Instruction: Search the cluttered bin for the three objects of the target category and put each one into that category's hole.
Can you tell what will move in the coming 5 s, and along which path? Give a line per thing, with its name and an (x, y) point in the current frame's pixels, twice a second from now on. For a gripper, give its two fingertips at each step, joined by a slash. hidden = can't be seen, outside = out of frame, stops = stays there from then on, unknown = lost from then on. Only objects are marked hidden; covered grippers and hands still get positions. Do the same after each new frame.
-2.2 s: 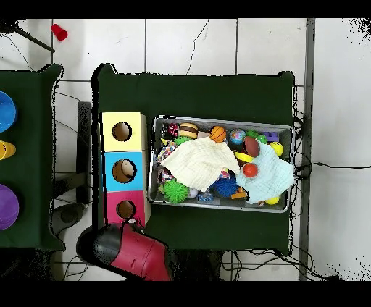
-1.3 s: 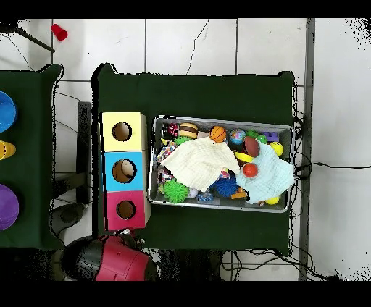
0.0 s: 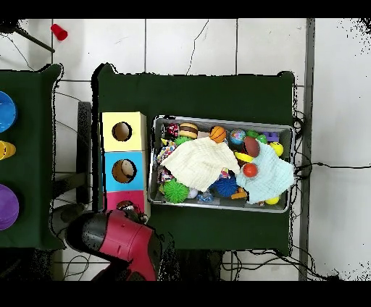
gripper: (147, 217)/(147, 217) (141, 209)/(141, 209) (137, 204)/(138, 205) (135, 201)/(139, 212) (135, 201)/(139, 212) (130, 199)/(134, 211) (124, 194)/(129, 206) (122, 196)/(125, 203) (122, 201)/(122, 201) (124, 202)/(124, 202) (126, 203)/(126, 203)

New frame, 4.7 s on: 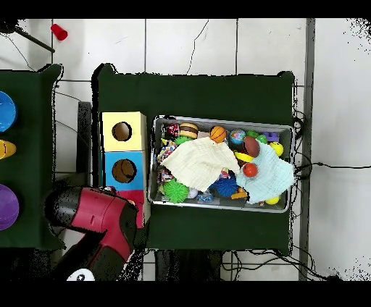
gripper: (125, 203)/(125, 203) (126, 203)/(126, 203) (125, 200)/(125, 200) (126, 200)/(126, 200) (125, 200)/(125, 200) (121, 206)/(121, 206) (122, 210)/(122, 210) (125, 216)/(125, 216) (126, 214)/(126, 214) (129, 205)/(129, 205) (130, 214)/(130, 214)

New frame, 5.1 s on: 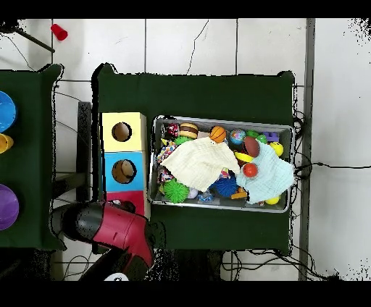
red-orange ball: (250, 170) (250, 170) (250, 170) (250, 170) (250, 170) hidden hidden hidden (257, 167) stops
gripper: (128, 215)/(128, 215) (143, 210)/(143, 210) (185, 195)/(185, 195) (225, 178)/(225, 178) (253, 169)/(254, 172) (256, 163)/(262, 174) (250, 167)/(256, 177) (250, 171)/(257, 180) (252, 170)/(259, 178) (257, 174)/(260, 178) (258, 175)/(258, 175)

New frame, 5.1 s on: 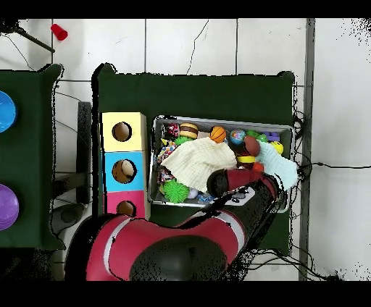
light blue cloth: (272, 170) (271, 171) (259, 172) (242, 169) (222, 164) (193, 159) (187, 158) (194, 159) (197, 160) stops
gripper: (258, 176)/(258, 176) (254, 176)/(254, 176) (247, 172)/(247, 172) (234, 166)/(234, 166) (211, 167)/(211, 167) (190, 158)/(192, 163) (187, 154)/(193, 165) (197, 153)/(203, 165) (240, 158)/(245, 171) (257, 154)/(263, 166) (259, 149)/(265, 161)

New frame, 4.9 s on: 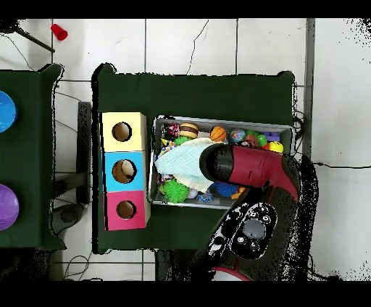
gripper: (258, 150)/(264, 161) (267, 149)/(273, 160) (278, 148)/(284, 160) (291, 144)/(297, 155) (293, 141)/(298, 152) (284, 137)/(289, 148) (269, 129)/(274, 140) (267, 136)/(272, 147) (267, 142)/(271, 152) (267, 140)/(272, 151) (272, 143)/(276, 154)

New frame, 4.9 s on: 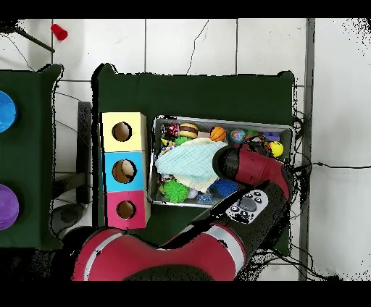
gripper: (270, 141)/(274, 152) (274, 154)/(278, 165) (273, 167)/(277, 178) (275, 166)/(279, 176) (276, 165)/(280, 176) (278, 167)/(282, 178) (284, 166)/(288, 176) (286, 164)/(289, 175) (288, 166)/(288, 166) (287, 165)/(287, 165) (290, 162)/(290, 162)

